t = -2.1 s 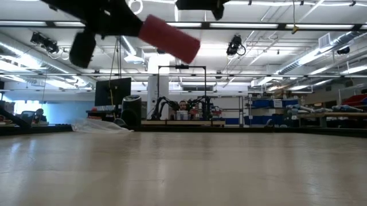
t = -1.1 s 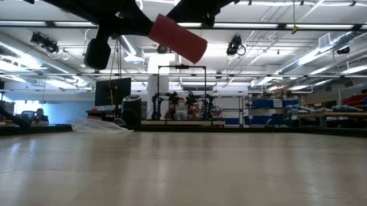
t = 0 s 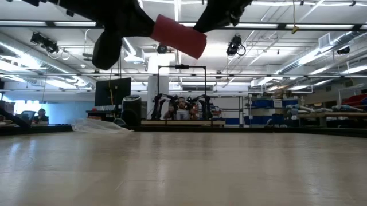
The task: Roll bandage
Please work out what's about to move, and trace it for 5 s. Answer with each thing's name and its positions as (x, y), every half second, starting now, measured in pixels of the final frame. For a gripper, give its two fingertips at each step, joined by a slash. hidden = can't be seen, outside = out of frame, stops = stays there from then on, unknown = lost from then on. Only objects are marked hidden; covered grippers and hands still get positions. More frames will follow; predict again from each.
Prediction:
pink bandage roll: (178, 37) (193, 74) (200, 124) (194, 128) stops
clear plastic zip bag: (100, 126) (100, 126) (100, 126) (100, 126) (100, 126) (100, 126) (100, 126) (111, 127) (116, 128) (119, 128) (120, 128)
robot's left gripper: (160, 32)/(159, 33) (175, 70)/(175, 70) (183, 118)/(184, 118) (168, 131)/(170, 135) (158, 124)/(158, 124) (134, 85)/(135, 85) (99, 102)/(101, 105) (105, 131)/(105, 131) (131, 110)/(131, 110) (107, 106)/(107, 106) (96, 125)/(102, 121)
robot's right gripper: (192, 33)/(193, 33) (211, 31)/(211, 31) (212, 36)/(212, 36) (213, 37)/(213, 37) (220, 49)/(220, 49) (210, 78)/(210, 78) (206, 72)/(206, 72) (206, 72)/(206, 73) (203, 71)/(204, 73) (179, 86)/(182, 91) (170, 84)/(173, 88)

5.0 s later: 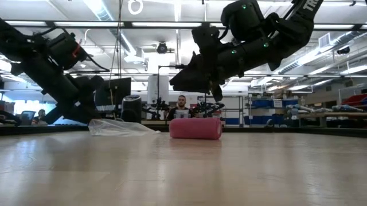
clear plastic zip bag: (120, 128) (124, 128) (128, 128) (136, 126) (161, 105) (157, 82) (153, 60) (155, 49) (166, 53) (176, 55) (177, 56)
robot's left gripper: (96, 125)/(102, 121) (104, 133)/(112, 128) (114, 133)/(120, 128) (126, 120)/(126, 120) (143, 83)/(143, 83) (140, 40)/(140, 40) (135, 13)/(135, 13) (137, 12)/(137, 12) (143, 41)/(142, 38) (146, 29)/(144, 21) (152, 27)/(151, 23)
robot's right gripper: (170, 84)/(173, 88) (169, 81)/(172, 86) (169, 80)/(171, 84) (169, 80)/(171, 84) (184, 67)/(187, 71) (214, 52)/(215, 56) (198, 48)/(199, 56) (187, 33)/(187, 40) (189, 33)/(189, 33) (196, 27)/(196, 27) (197, 30)/(197, 30)

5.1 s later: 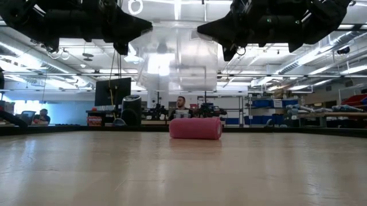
clear plastic zip bag: (177, 56) (172, 77) (169, 75) (170, 69) (170, 69) (164, 70) (163, 70) (167, 70) (169, 69) (169, 66) (170, 64)
robot's left gripper: (152, 26)/(151, 24) (151, 38)/(151, 37) (152, 36)/(152, 36) (156, 26)/(156, 26) (156, 26)/(156, 26) (156, 28)/(156, 28) (157, 25)/(157, 25) (155, 29)/(155, 29) (156, 26)/(156, 26) (156, 22)/(156, 22) (157, 20)/(157, 20)
robot's right gripper: (197, 31)/(197, 31) (205, 44)/(205, 48) (187, 16)/(187, 22) (162, 17)/(163, 20) (161, 25)/(161, 26) (177, 42)/(177, 42) (207, 62)/(207, 62) (208, 42)/(208, 43) (181, 26)/(181, 26) (178, 32)/(178, 32) (182, 26)/(182, 26)

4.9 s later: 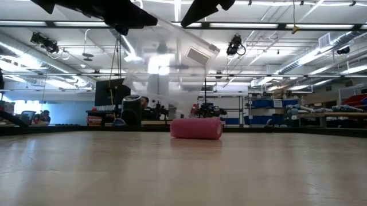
clear plastic zip bag: (170, 65) (171, 58) (169, 53) (170, 48) (171, 57) (171, 70) (163, 73) (156, 71) (150, 66) (145, 60) (140, 55)
robot's left gripper: (157, 21)/(157, 21) (158, 14)/(158, 14) (159, 12)/(159, 11) (160, 8)/(160, 8) (164, 11)/(164, 11) (166, 22)/(166, 22) (164, 30)/(164, 30) (170, 28)/(170, 28) (159, 17)/(159, 17) (150, 16)/(150, 16) (150, 10)/(150, 10)
robot's right gripper: (182, 25)/(182, 25) (180, 28)/(180, 28) (173, 26)/(173, 27) (173, 21)/(173, 21) (169, 29)/(169, 29) (168, 45)/(168, 45) (167, 53)/(169, 55) (163, 47)/(163, 47) (163, 47)/(163, 48) (156, 40)/(156, 40) (153, 32)/(154, 38)

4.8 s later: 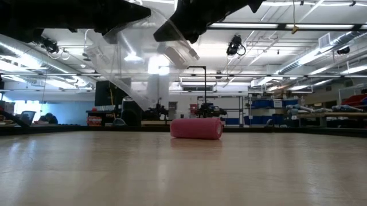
clear plastic zip bag: (142, 57) (135, 54) (129, 54) (135, 66) (146, 81) (153, 94) (158, 89) (158, 61) (160, 49) (160, 44) (129, 45)
robot's left gripper: (150, 11)/(150, 11) (150, 11)/(150, 10) (150, 13)/(150, 13) (150, 24)/(150, 24) (150, 37)/(150, 37) (147, 59)/(147, 59) (142, 60)/(142, 60) (132, 18)/(132, 18) (129, 8)/(129, 8) (135, 7)/(135, 7) (146, 9)/(146, 9)
robot's right gripper: (154, 37)/(155, 39) (150, 32)/(150, 34) (144, 44)/(144, 44) (147, 48)/(149, 52) (148, 50)/(150, 54) (154, 51)/(155, 56) (177, 29)/(177, 36) (199, 16)/(199, 27) (197, 23)/(197, 25) (188, 7)/(188, 7) (156, 21)/(156, 21)

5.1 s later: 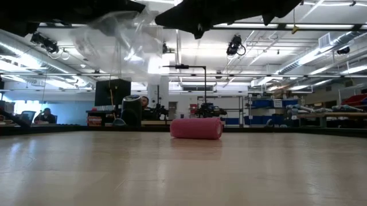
pink bandage roll: (196, 128) (196, 128) (196, 128) (198, 126) (201, 119) (205, 112) (182, 33) (176, 38) (171, 43) (173, 34) (174, 45)
clear plastic zip bag: (122, 46) (146, 78) (143, 80) (141, 82) (141, 84) (140, 87) (143, 88) (129, 77) (115, 66) (149, 77) (134, 73)
robot's left gripper: (146, 9)/(146, 9) (145, 37)/(145, 37) (139, 36)/(139, 36) (133, 44)/(133, 44) (132, 48)/(132, 48) (132, 48)/(132, 48) (133, 47)/(133, 47) (138, 35)/(138, 35) (139, 39)/(139, 39) (139, 42)/(139, 42) (143, 34)/(143, 34)
robot's right gripper: (155, 21)/(155, 21) (166, 43)/(167, 44) (190, 41)/(192, 47) (194, 89)/(200, 91) (194, 132)/(202, 129) (208, 114)/(209, 113) (186, 36)/(186, 35) (184, 59)/(185, 58) (179, 50)/(179, 48) (178, 38)/(178, 37) (179, 48)/(179, 47)

